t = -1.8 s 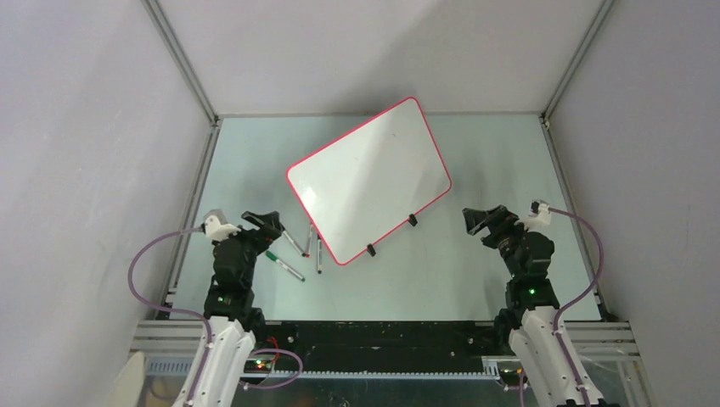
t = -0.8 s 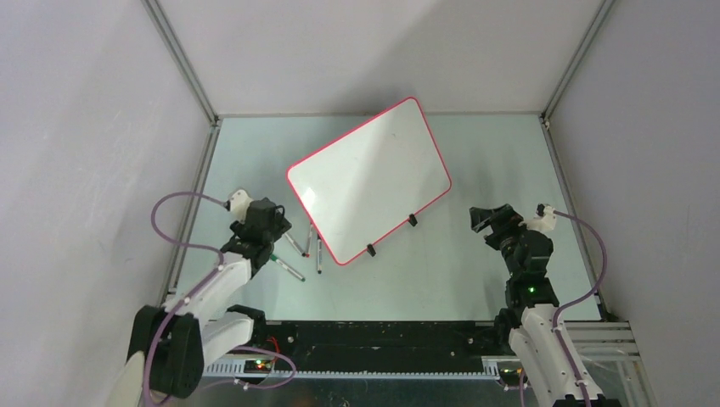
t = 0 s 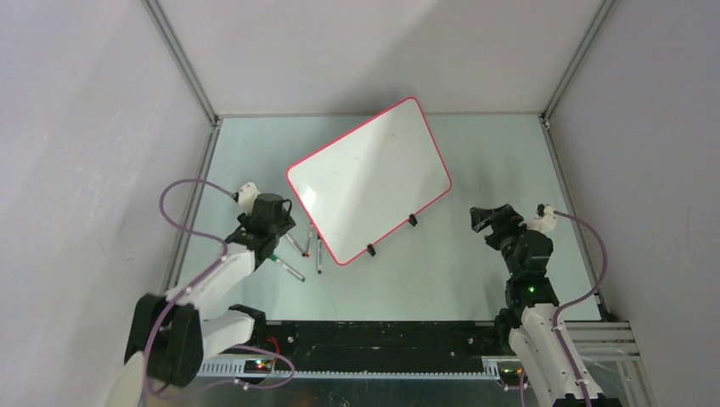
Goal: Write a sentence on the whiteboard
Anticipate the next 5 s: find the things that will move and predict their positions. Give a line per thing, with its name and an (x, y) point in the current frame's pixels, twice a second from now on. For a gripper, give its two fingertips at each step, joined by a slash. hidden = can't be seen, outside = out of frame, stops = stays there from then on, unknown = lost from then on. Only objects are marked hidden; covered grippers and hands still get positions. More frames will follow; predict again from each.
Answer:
green marker with white barrel: (287, 268) (287, 268) (287, 268) (287, 268) (287, 266) (285, 260) (290, 252) (296, 242) (306, 233) (318, 226) (324, 222)
green marker cap: (271, 256) (271, 256) hidden hidden hidden hidden (271, 237) (278, 220) (291, 213) (307, 209) (313, 205)
robot's left gripper: (267, 228)/(284, 217) (269, 237)/(283, 228) (266, 264)/(280, 251) (262, 269)/(273, 256) (265, 261)/(272, 253) (269, 255)/(269, 255) (270, 235)/(270, 235) (283, 220)/(283, 220) (298, 215)/(298, 215) (311, 209)/(311, 209) (316, 205)/(316, 205)
robot's right gripper: (473, 208)/(493, 223) (473, 208)/(492, 223) (473, 208)/(492, 222) (474, 207)/(493, 221) (474, 208)/(493, 222) (473, 207)/(492, 220) (415, 218)/(434, 212) (392, 223)/(411, 211) (357, 240)/(375, 225) (329, 238)/(343, 228) (320, 238)/(334, 228)

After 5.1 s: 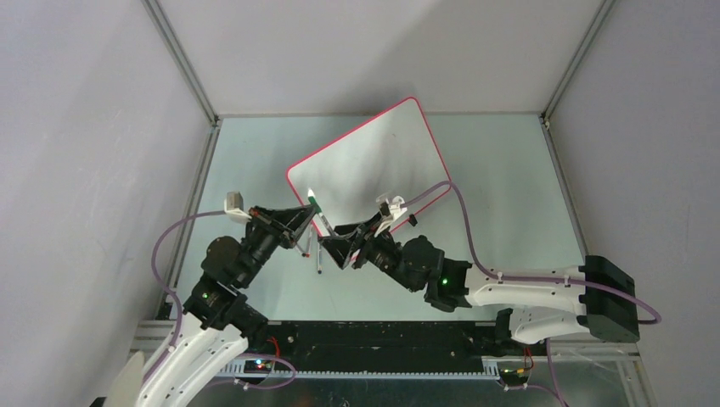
green marker with white barrel: (325, 221) (324, 219) (282, 238) (284, 244) (312, 232) (324, 227) (323, 226) (323, 226) (325, 224) (333, 229) (352, 232)
green marker cap: (314, 205) (312, 201) (259, 220) (265, 227) (297, 218) (311, 213) (309, 211) (308, 210) (308, 211) (305, 213) (288, 217)
robot's left gripper: (316, 205)/(316, 205) (314, 202)/(314, 202) (261, 220)/(261, 220) (271, 228)/(271, 228) (311, 216)/(311, 216) (312, 213)/(312, 213) (311, 211)/(311, 211) (310, 211)/(310, 211) (311, 211)/(311, 211) (313, 217)/(313, 217) (284, 215)/(284, 215)
robot's right gripper: (320, 236)/(334, 227) (322, 228)/(342, 216) (395, 203)/(421, 196) (413, 215)/(438, 210) (345, 235)/(367, 222) (320, 225)/(335, 217) (319, 227)/(325, 225) (316, 227)/(324, 225) (322, 225)/(323, 225) (330, 231)/(331, 231) (355, 237)/(356, 237)

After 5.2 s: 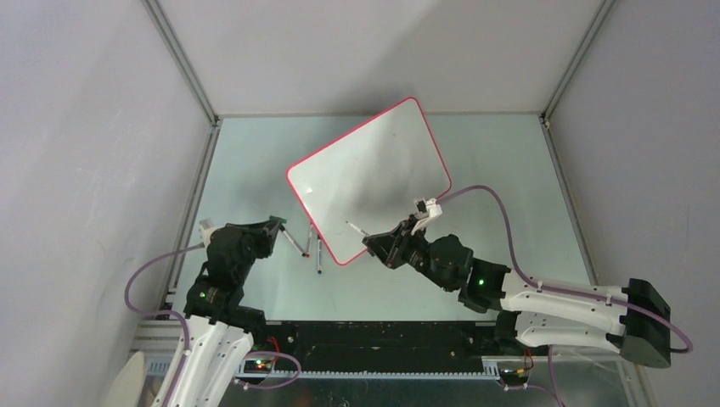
green marker with white barrel: (363, 233) (385, 226) (386, 233) (389, 237) (392, 240) (394, 248) (394, 253) stops
green marker cap: (277, 219) hidden (283, 255) hidden hidden hidden hidden hidden hidden hidden hidden
robot's left gripper: (277, 220)/(277, 220) (267, 244)/(267, 244) (268, 253)/(271, 249) (288, 234)/(311, 226) (331, 216)/(355, 237) (363, 228)/(374, 255) (373, 238)/(379, 261) (378, 251)/(379, 259) (379, 255)/(379, 255) stops
robot's right gripper: (365, 238)/(367, 237) (385, 231)/(386, 230) (387, 239)/(388, 238) (391, 245)/(392, 245) (393, 243)/(395, 242) (394, 250)/(395, 250) (389, 256)/(390, 255) (385, 259)/(386, 258) (381, 260)/(386, 257) (375, 260)/(381, 257) (378, 258)/(379, 258)

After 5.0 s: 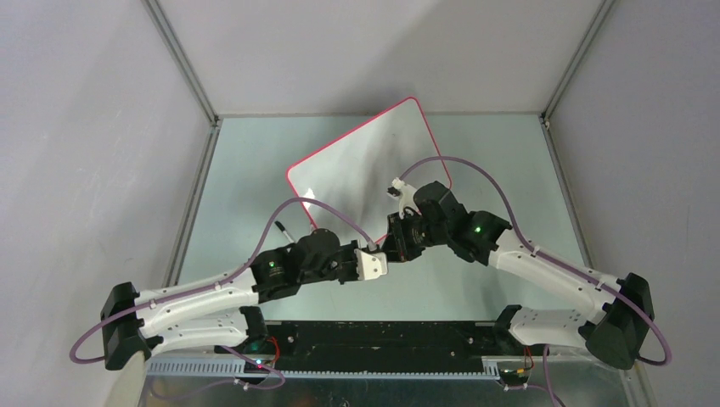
green marker with white barrel: (389, 252) (400, 236) (420, 205) (410, 191) (401, 178) (406, 175) (423, 168) (454, 157) (460, 144) (464, 137) (459, 160)
robot's left gripper: (375, 259)/(375, 259) (344, 216)/(368, 244) (276, 200)/(302, 192) (296, 202)/(312, 197) (310, 200)/(314, 200) (325, 187)/(325, 187) (333, 195)/(333, 195) (318, 206)/(324, 207) (307, 210)/(320, 210) stops
robot's right gripper: (378, 258)/(379, 258) (394, 238)/(395, 238) (418, 203)/(419, 203) (416, 179)/(417, 179) (402, 177)/(403, 177) (401, 180)/(402, 179) (405, 180)/(406, 179) (454, 153)/(455, 153) (477, 132)/(478, 133) (458, 133)/(459, 134) (446, 160)/(447, 161)

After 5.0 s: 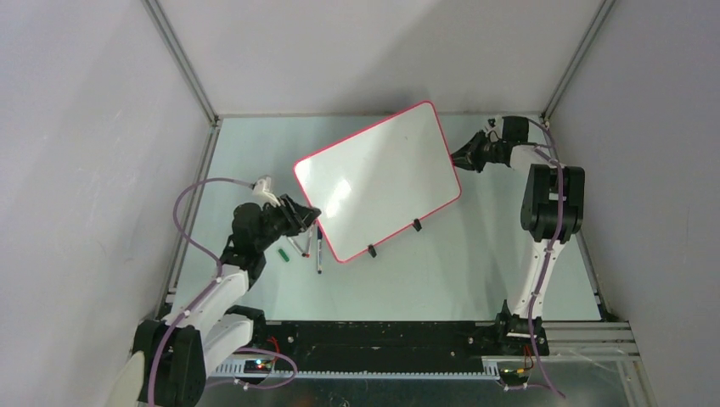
green marker with white barrel: (459, 160) (466, 163) (478, 167) (442, 159) (405, 150) (377, 149) (354, 154) (335, 160) (332, 164) stops
robot's right gripper: (446, 160)/(447, 161) (449, 165)/(450, 165) (471, 167)/(472, 168) (457, 148)/(458, 149) (402, 148)/(404, 148) (364, 151)/(365, 151) (353, 151)/(355, 151) (331, 160)/(333, 159) (328, 164)/(329, 164) stops

